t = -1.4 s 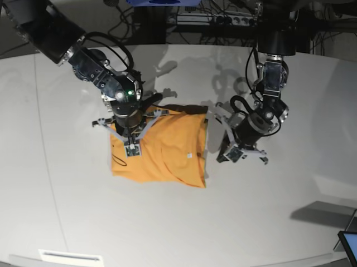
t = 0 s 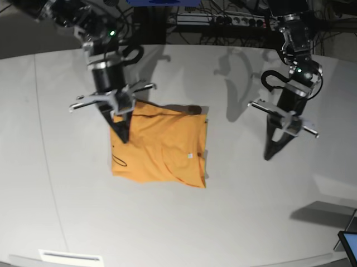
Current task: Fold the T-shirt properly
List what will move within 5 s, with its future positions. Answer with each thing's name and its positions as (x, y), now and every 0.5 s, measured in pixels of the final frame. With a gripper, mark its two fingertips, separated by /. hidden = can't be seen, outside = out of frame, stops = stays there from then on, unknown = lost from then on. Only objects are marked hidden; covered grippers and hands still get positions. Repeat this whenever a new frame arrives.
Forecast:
robot's left gripper: (267, 156)/(267, 156) (281, 147)/(281, 147) (281, 109)/(281, 109) (272, 77)/(272, 77) (251, 36)/(251, 35) (251, 14)/(250, 14) (230, 6)/(230, 6) (204, 24)/(204, 24) (203, 28)/(203, 28) (198, 28)/(198, 28) (197, 27)/(197, 27)
robot's right gripper: (124, 143)/(124, 143) (89, 140)/(88, 140) (59, 99)/(59, 99) (64, 62)/(63, 62) (80, 21)/(79, 21) (105, 0)/(105, 0) outside (90, 19)/(90, 19) (82, 19)/(82, 19) stops

